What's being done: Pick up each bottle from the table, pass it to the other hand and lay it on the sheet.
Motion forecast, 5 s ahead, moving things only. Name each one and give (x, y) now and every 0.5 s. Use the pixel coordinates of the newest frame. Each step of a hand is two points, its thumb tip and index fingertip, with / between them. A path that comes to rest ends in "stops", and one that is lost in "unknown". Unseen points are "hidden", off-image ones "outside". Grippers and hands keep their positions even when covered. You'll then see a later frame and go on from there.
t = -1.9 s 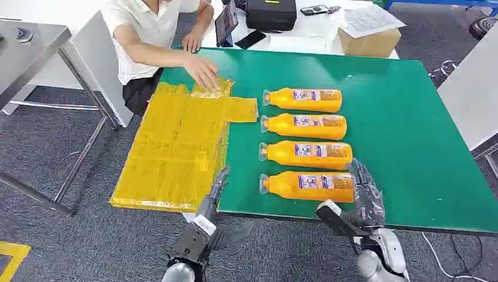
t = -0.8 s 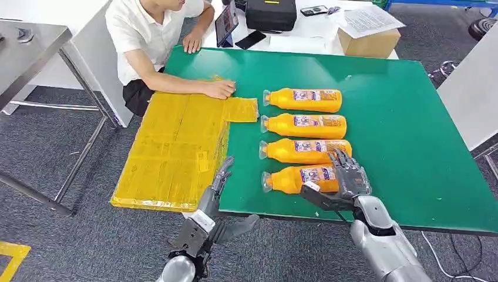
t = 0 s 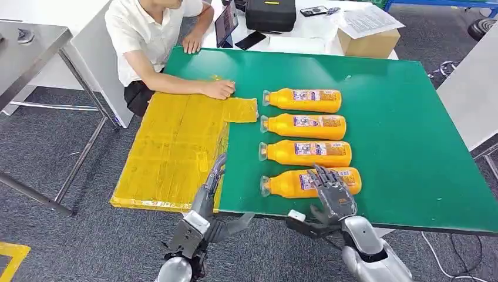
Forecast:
orange detergent bottle: (313, 183) (312, 191) (317, 193) (324, 196) (324, 192) (338, 184) (338, 187) (296, 190) (276, 179) (247, 171) (225, 173)
left robot hand: (253, 213)/(226, 154) (248, 211)/(219, 153) (246, 210)/(217, 152) (244, 210)/(214, 152) (241, 208)/(211, 151) (241, 207)/(210, 151) (240, 204)/(210, 151) (246, 207)/(221, 163) (261, 217)/(235, 173) (255, 204)/(226, 168) (240, 193)/(215, 163)
right robot hand: (311, 206)/(309, 171) (309, 206)/(308, 180) (314, 206)/(314, 181) (320, 211)/(323, 172) (321, 208)/(326, 169) (331, 197)/(345, 171) (337, 196)/(344, 175) (299, 209)/(303, 176) (279, 201)/(286, 168) (252, 193)/(257, 160) (235, 196)/(235, 159)

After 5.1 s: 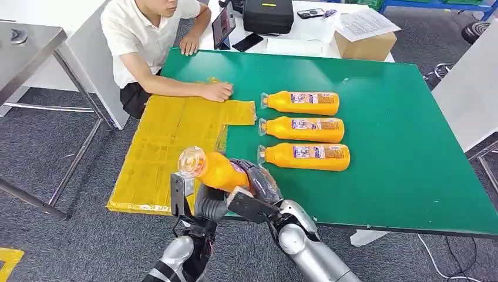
orange detergent bottle: (222, 174) (215, 174) (200, 170) (213, 159) (207, 144) (198, 152) (189, 154) (203, 166) (205, 169) stops
orange detergent bottle: (305, 157) (305, 157) (305, 157) (305, 157) (305, 157) (305, 157) (305, 157) (305, 157) (307, 157) (312, 164) (313, 178)
left robot hand: (237, 192)/(212, 162) (236, 185)/(215, 149) (225, 177)/(199, 157) (224, 171)/(206, 142) (214, 158)/(201, 125) (205, 164)/(202, 133) (196, 168)/(195, 139) (217, 182)/(226, 143) (244, 167)/(247, 122) (249, 185)/(251, 144) (226, 187)/(197, 146)
right robot hand: (232, 197)/(231, 160) (226, 196)/(224, 160) (216, 209)/(210, 154) (223, 220)/(228, 151) (250, 213)/(274, 136) (275, 208)/(304, 129) (271, 208)/(291, 130) (269, 211)/(286, 135) (264, 225)/(283, 148) (272, 225)/(296, 156) (328, 203)/(373, 164)
human hand on the left: (232, 85)/(232, 93) (232, 85)/(232, 93) (232, 85)/(232, 93) (232, 84)/(232, 92) (232, 84)/(233, 92) (232, 84)/(233, 92) (231, 85)/(232, 93) (230, 84)/(230, 92) (240, 99)/(242, 106) (272, 153)/(277, 164) (268, 166)/(279, 177)

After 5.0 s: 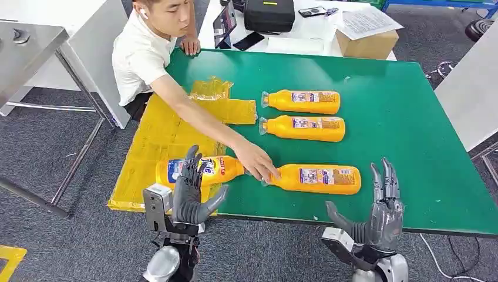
orange detergent bottle: (203, 171) (204, 171) (191, 90) (194, 86) stops
orange detergent bottle: (313, 178) (314, 177) (314, 177) (314, 177) (314, 177) (314, 177) (322, 173) (331, 170) (322, 167) (290, 165) (258, 164)
left robot hand: (226, 187)/(197, 146) (226, 189)/(195, 148) (235, 196)/(203, 150) (238, 196)/(206, 149) (243, 196)/(210, 148) (247, 199)/(216, 148) (246, 199)/(215, 149) (244, 199)/(214, 150) (244, 198)/(214, 151) (246, 195)/(217, 154) (247, 193)/(219, 156)
right robot hand: (328, 203)/(373, 164) (342, 208)/(376, 171) (347, 217)/(367, 181) (342, 213)/(360, 175) (314, 209)/(313, 171) (315, 203)/(321, 162) (320, 195)/(329, 160) (325, 188)/(337, 158) (316, 183)/(329, 156) (286, 184)/(298, 154) (256, 185)/(268, 151)
human hand on the left: (268, 166)/(279, 177) (230, 160)/(236, 175) (205, 82)/(206, 94) (226, 48)/(228, 55) (241, 58)/(241, 66) stops

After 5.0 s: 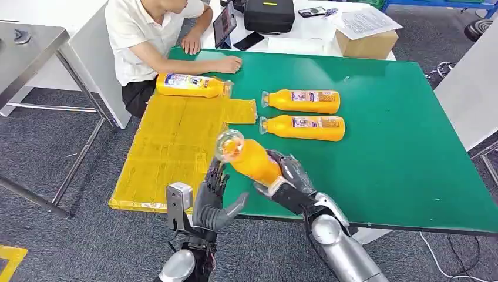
orange detergent bottle: (258, 164) (237, 165) (218, 169) (204, 159) (190, 149) (186, 141) (195, 138) (198, 147) (196, 158) (199, 163) (206, 168)
left robot hand: (247, 193)/(219, 156) (251, 197)/(219, 160) (233, 191)/(210, 156) (223, 174)/(200, 147) (214, 157)/(190, 139) (207, 147)/(188, 130) (204, 148)/(198, 121) (202, 160)/(204, 129) (201, 175)/(207, 139) (201, 184)/(212, 145) (213, 185)/(220, 144)
right robot hand: (256, 185)/(268, 151) (239, 189)/(250, 156) (230, 192)/(234, 157) (217, 201)/(223, 155) (205, 210)/(211, 153) (208, 214)/(216, 148) (233, 209)/(246, 138) (253, 208)/(268, 133) (261, 209)/(275, 132) (263, 210)/(275, 133) (267, 213)/(280, 134)

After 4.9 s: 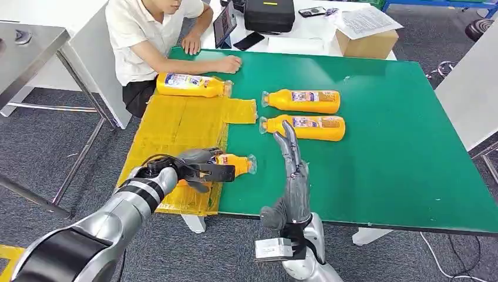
orange detergent bottle: (206, 168) (206, 169) (206, 169) (206, 169) (196, 151) (191, 101) stops
orange detergent bottle: (304, 128) (304, 128) (307, 150) (314, 172) (316, 176) (317, 178) (317, 178) (315, 174) (315, 171) (318, 165) (310, 166)
left robot hand: (208, 190)/(222, 151) (232, 165)/(213, 115) (227, 158)/(191, 110) (210, 174)/(178, 137) (222, 186)/(189, 143) (234, 192)/(200, 143) (241, 195)/(209, 144) (245, 192)/(214, 141) (247, 194)/(216, 142) (254, 200)/(226, 146) (255, 205)/(230, 157)
right robot hand: (264, 210)/(275, 133) (279, 223)/(297, 137) (298, 230)/(333, 138) (351, 210)/(403, 160) (350, 203)/(388, 166) (350, 201)/(374, 164) (328, 202)/(343, 165) (323, 193)/(331, 153) (321, 188)/(332, 149) (326, 178)/(333, 152) (319, 182)/(323, 156)
human hand on the left: (240, 58)/(240, 65) (260, 91)/(257, 101) (276, 138)/(279, 148) (276, 159)/(281, 172) (243, 146)/(247, 158) (220, 96)/(223, 108) (217, 44)/(218, 50) (229, 55)/(229, 62) stops
human hand on the right: (182, 47)/(187, 54) (183, 43)/(188, 51) (183, 47)/(189, 54) (183, 48)/(189, 55) (183, 47)/(189, 55) (185, 16)/(183, 24) outside outside outside outside outside

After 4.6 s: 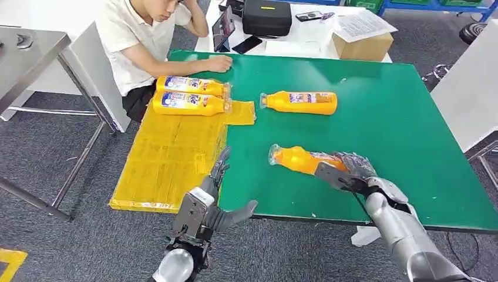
orange detergent bottle: (319, 164) (307, 166) (296, 169) (269, 170) (242, 171) (221, 169) (210, 163) (179, 156) (182, 155) (189, 160) (188, 160)
left robot hand: (256, 202)/(229, 147) (254, 206)/(231, 160) (253, 210)/(233, 172) (248, 197)/(227, 161) (243, 185)/(221, 150) (236, 174)/(214, 144) (225, 164)/(203, 145) (197, 154)/(173, 141) (192, 164)/(182, 137) (195, 171)/(199, 142) (194, 173)/(200, 143)
right robot hand: (328, 175)/(333, 153) (317, 183)/(321, 157) (307, 191)/(309, 160) (280, 193)/(282, 161) (254, 194)/(254, 162) (234, 199)/(235, 161) (225, 207)/(228, 155) (225, 231)/(223, 168) (228, 218)/(254, 159) (249, 210)/(275, 148) (266, 213)/(277, 147)

